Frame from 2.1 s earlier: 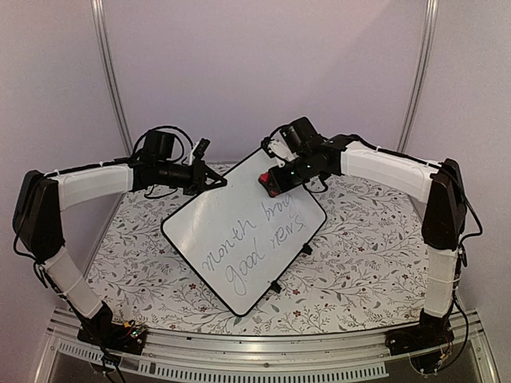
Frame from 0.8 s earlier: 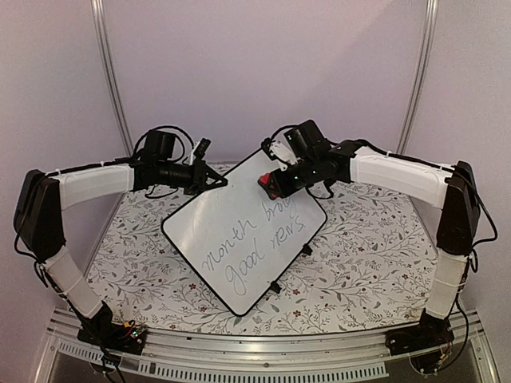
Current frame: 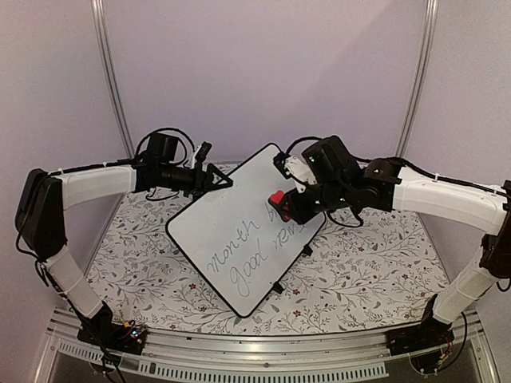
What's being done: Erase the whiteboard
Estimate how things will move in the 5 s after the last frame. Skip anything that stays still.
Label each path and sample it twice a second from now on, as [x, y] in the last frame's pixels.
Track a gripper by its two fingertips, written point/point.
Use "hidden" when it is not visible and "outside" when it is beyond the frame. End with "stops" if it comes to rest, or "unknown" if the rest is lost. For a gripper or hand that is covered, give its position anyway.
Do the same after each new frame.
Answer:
red and black eraser: [280, 206] [270, 236] [254, 244] [240, 258] [230, 262] [219, 266] [213, 271] [215, 278] [214, 277] [216, 279] [219, 282]
robot's left gripper: [219, 190]/[231, 183] [202, 167]/[218, 158] [184, 207]/[199, 204] [190, 213]/[196, 213] [193, 211]/[193, 211] stops
robot's right gripper: [278, 209]/[285, 205] [273, 239]/[280, 234] [248, 248]/[255, 242] [238, 263]/[244, 256] [229, 259]/[236, 253] [210, 268]/[216, 261] [211, 272]/[216, 265] [215, 281]/[221, 275] [212, 274]/[218, 267] [212, 275]/[218, 268] [220, 281]/[226, 274]

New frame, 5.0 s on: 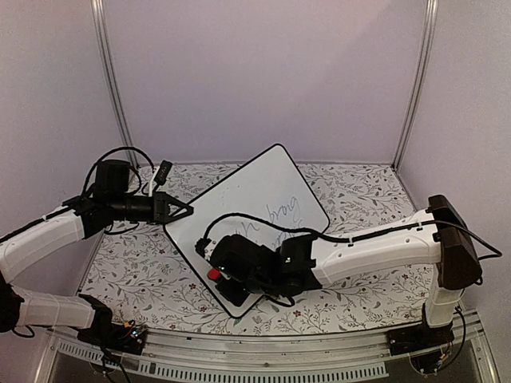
red and black eraser: [220, 282] [211, 258] [219, 267] [224, 277] [228, 283] [225, 264] [229, 268] [227, 260] [228, 259] [236, 267] [229, 260]
robot's right gripper: [220, 281]/[226, 274] [210, 257]/[216, 251] [218, 268]/[224, 262] [224, 286]/[230, 279] [228, 284]/[234, 277] [224, 264]/[230, 258] [228, 270]/[234, 264] [225, 264]/[231, 258] [226, 260]/[232, 254] [235, 269]/[241, 263] [227, 260]/[233, 254]

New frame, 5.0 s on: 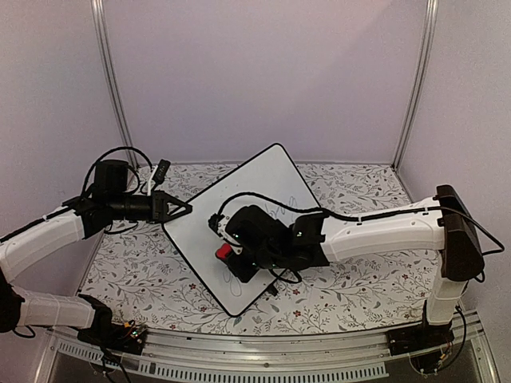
red and black eraser: [228, 259] [236, 264] [233, 253] [237, 255] [238, 253] [240, 252] [237, 243] [228, 225] [232, 240] [248, 255] [245, 243]
robot's right gripper: [227, 260]/[233, 254] [236, 266]/[242, 261] [229, 251]/[235, 245] [236, 257]/[242, 252] [232, 248]/[238, 242] [243, 258]/[249, 253] [232, 245]/[239, 240] [227, 223]/[233, 218] [229, 254]/[235, 248] [248, 256]/[254, 251] [245, 246]/[251, 240]

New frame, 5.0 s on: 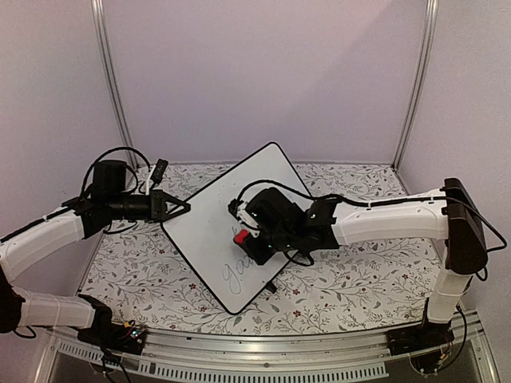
red and black eraser: [245, 243] [237, 233] [240, 235] [247, 242] [252, 246] [245, 237] [243, 232] [243, 230] [249, 235] [249, 232] [251, 230]
robot's right gripper: [245, 246]/[251, 240] [236, 235]/[242, 229] [238, 235]/[244, 230] [247, 245]/[253, 240] [252, 249]/[258, 244] [245, 239]/[251, 234] [238, 226]/[244, 222] [240, 230]/[246, 225] [251, 239]/[257, 235] [250, 236]/[256, 232] [246, 220]/[252, 216]

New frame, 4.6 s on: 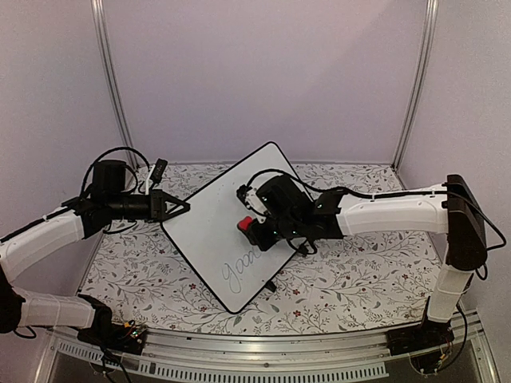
red and black eraser: [248, 231] [252, 229] [255, 228] [262, 235] [258, 228] [248, 215] [255, 221] [265, 228] [265, 220] [264, 211] [263, 208]
robot's right gripper: [248, 232]/[254, 228] [247, 217]/[253, 213] [253, 227]/[259, 223] [265, 241]/[271, 236] [256, 228]/[262, 224] [243, 211]/[250, 206] [254, 222]/[260, 218] [266, 236]/[272, 231] [266, 227]/[272, 223] [262, 210]/[268, 207] [261, 209]/[268, 206]

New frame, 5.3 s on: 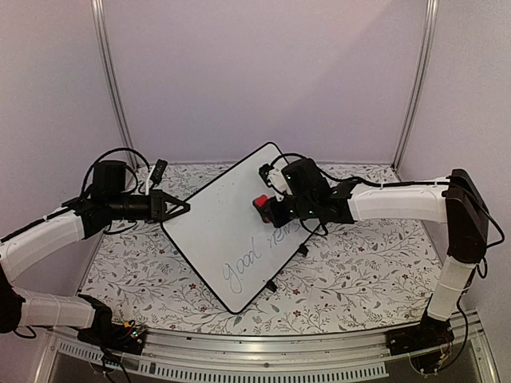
red and black eraser: [263, 209] [267, 215] [271, 221] [275, 226] [274, 224] [267, 210] [263, 202] [269, 209] [275, 216] [280, 223] [280, 222]
robot's right gripper: [262, 211]/[268, 208] [266, 218]/[272, 215] [269, 223]/[275, 220] [274, 230]/[280, 227] [276, 231]/[282, 228] [264, 210]/[270, 207] [261, 203]/[267, 200] [269, 213]/[275, 210] [274, 220]/[280, 217] [279, 227]/[285, 224] [281, 226]/[287, 223]

